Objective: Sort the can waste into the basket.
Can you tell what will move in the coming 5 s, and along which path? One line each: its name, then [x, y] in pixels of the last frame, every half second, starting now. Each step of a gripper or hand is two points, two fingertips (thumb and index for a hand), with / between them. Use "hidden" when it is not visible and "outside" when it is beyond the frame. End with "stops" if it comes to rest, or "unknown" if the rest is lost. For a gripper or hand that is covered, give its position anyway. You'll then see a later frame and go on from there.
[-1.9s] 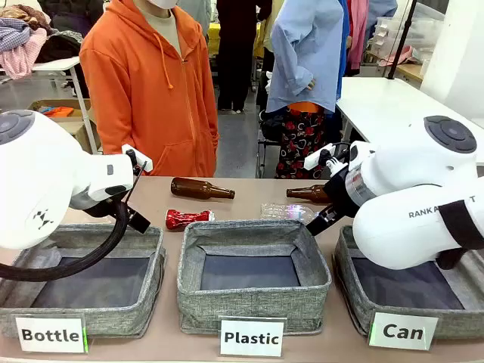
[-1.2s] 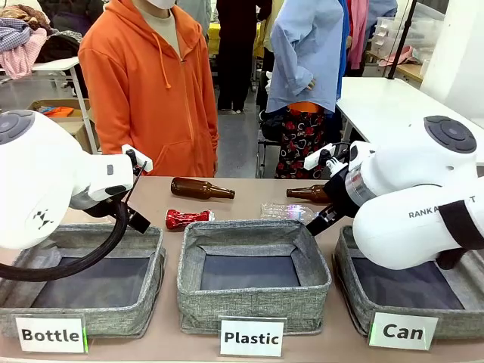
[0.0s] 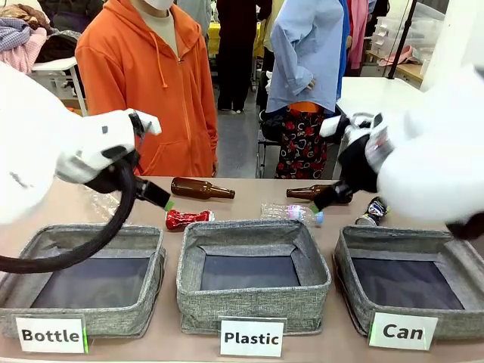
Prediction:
brown glass bottle: [321, 194] [321, 194] [321, 194] [321, 194] [321, 194] [321, 194] [321, 194] [301, 182] [218, 183] [135, 219] [99, 270]
hand on the left: outside outside outside outside [197, 169]/[198, 177] [272, 159]/[274, 168] [293, 183]/[296, 191] [277, 171]/[274, 179] [197, 165]/[190, 175] [119, 190]/[108, 201] [108, 211]/[95, 219]
robot's left gripper: [167, 210]/[138, 196] [69, 156]/[53, 151] outside outside outside outside [92, 197]/[88, 178] [130, 206]/[122, 181] [143, 189]/[137, 166] outside outside
robot's right gripper: [340, 197]/[312, 211] [390, 160]/[382, 140] [476, 190]/outside [472, 200]/outside [477, 199]/outside stops

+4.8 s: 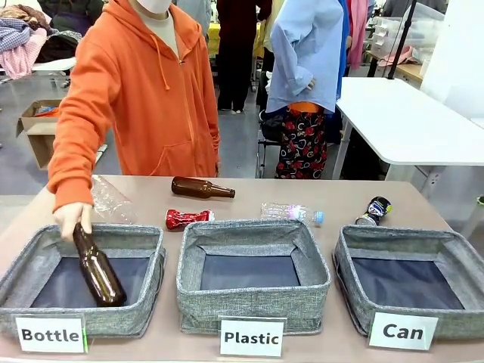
brown glass bottle: [99, 268] [99, 274] [98, 281] stops
crushed red can: [190, 219] [190, 219] [190, 219] [190, 219] [190, 219] [190, 219] [190, 219] [190, 220] [190, 215] [164, 194] [137, 198]
small plastic bottle with blue cap: [291, 215] [291, 215] [291, 215] [291, 215] [291, 215] [291, 215] [291, 215] [291, 215] [292, 204] [285, 191] [263, 218]
hand on the left: [88, 231]/[71, 239] [137, 181]/[131, 188] [187, 131]/[191, 137] [182, 139]/[188, 146] [186, 141]/[193, 149] [190, 143]/[196, 151] [193, 144]/[198, 152] [190, 146]/[195, 155] [192, 148]/[195, 157] [193, 150]/[197, 160] [188, 151]/[193, 162]
hand on the right: [217, 168]/[217, 176] [212, 170]/[212, 177] [206, 172]/[207, 178] [206, 171]/[208, 178] [209, 172]/[213, 177] [228, 170]/[234, 174] [248, 173]/[257, 175] [270, 202]/[283, 202] [277, 198]/[297, 199] [273, 180]/[293, 180] [254, 198]/[269, 198]
robot's left gripper: outside outside outside [83, 185]/[85, 154] [152, 194]/[157, 164] [177, 205]/[182, 181] [184, 230]/[190, 210] [186, 235]/[188, 227] [188, 227]/[189, 227] [174, 205]/[176, 195] [108, 212]/[115, 199]

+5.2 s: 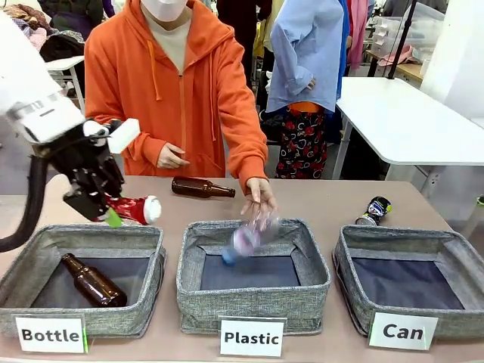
crushed red can: [130, 209] [141, 206] [218, 175] [370, 212] [388, 218] [404, 236] [407, 289] stops
small plastic bottle with blue cap: [251, 238] [275, 278] [269, 283] stops
large clear plastic bottle: [107, 200] [107, 200] [107, 200] [107, 200] [107, 200] [107, 200] [108, 199] [124, 197] [183, 209] [242, 232] [249, 251]
hand on the left: [185, 152]/[190, 163] [188, 150]/[194, 160] outside outside outside [155, 161]/[149, 168] [116, 170]/[101, 182] [122, 178]/[104, 192] [164, 192]/[153, 211] [220, 211]/[220, 229] outside
hand on the right: [244, 213]/[256, 214] [262, 157]/[279, 157] outside outside outside outside outside outside outside outside outside
robot's left gripper: [117, 224]/[126, 210] [132, 221]/[140, 208] [204, 195]/[207, 185] [358, 224]/[353, 213] [407, 247]/[401, 232] [401, 244]/[394, 217] [404, 244]/[396, 215] [403, 245]/[394, 215] [403, 234]/[389, 207] [428, 268]/[415, 234] [418, 252]/[404, 223]
robot's right gripper: [477, 200]/outside [477, 200]/outside outside outside outside outside outside outside outside outside outside

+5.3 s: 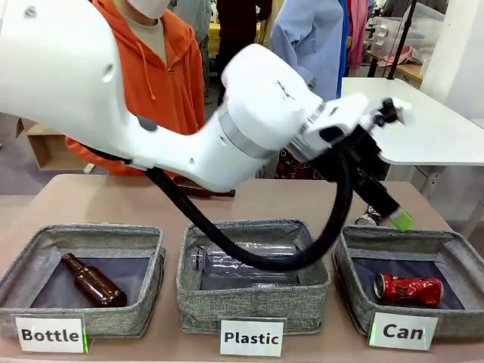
brown glass bottle: [201, 188] [201, 188] [201, 188] [201, 188] [201, 188] [198, 183] [168, 191] [125, 227] [121, 257] [118, 260] [117, 260]
hand on the left: outside [184, 159]/[181, 165] [184, 152]/[186, 158] [188, 141]/[195, 148] [197, 157]/[202, 164] [197, 172]/[194, 179] [168, 186]/[157, 196] [126, 209]/[112, 226] [125, 238]/[110, 259] [147, 185]/[142, 197] [208, 147]/[210, 150]
robot's left gripper: [408, 227]/[390, 203] [285, 174]/[274, 170] [128, 135]/[131, 149] [40, 146]/[53, 167] [53, 141]/[65, 162] [53, 142]/[64, 162] [53, 142]/[64, 162] [53, 144]/[65, 164] outside outside outside
robot's right gripper: outside outside [450, 224]/[470, 179] [407, 217]/[428, 172] [407, 225]/[428, 178] [407, 225]/[428, 179] [430, 206]/[425, 179] [443, 190]/[420, 182] [440, 195]/[419, 186] [417, 192]/[389, 190] [404, 209]/[375, 207]

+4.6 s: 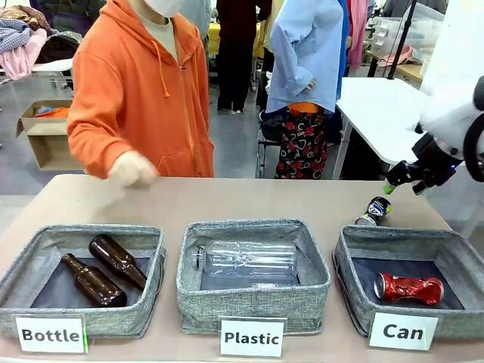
crushed black can: [374, 213] [374, 213] [373, 214] [373, 214] [373, 214] [373, 214] [373, 215] [374, 214] [377, 211] [392, 186] [411, 182]
hand on the left: [153, 171]/[150, 181] [208, 147]/[210, 150] outside outside outside outside outside outside outside outside outside
robot's left gripper: outside outside [45, 195]/[49, 226] [45, 195]/[49, 226] [45, 195]/[49, 226] [74, 243]/[66, 266] [41, 195]/[44, 225] stops
robot's right gripper: [414, 194]/[386, 191] [402, 213]/[373, 211] [395, 220]/[366, 219] [392, 221]/[364, 219] [386, 212]/[358, 209] [383, 218]/[355, 215] [381, 222]/[355, 220] [377, 227]/[359, 225] [369, 228]/[365, 228] [376, 205]/[376, 205] [398, 180]/[398, 180]

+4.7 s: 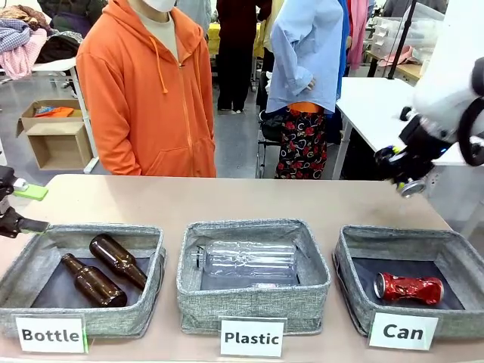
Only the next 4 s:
crushed black can: [400, 172] [419, 189] [438, 207] [446, 231] [438, 266] [434, 287] stops
robot's right gripper: [387, 186]/[387, 186] [404, 208]/[404, 208] [465, 266]/[465, 266] [441, 229]/[459, 250] [433, 231]/[452, 256] [426, 221]/[436, 232] [423, 208]/[423, 183] [404, 200]/[405, 169] [406, 201]/[407, 169]

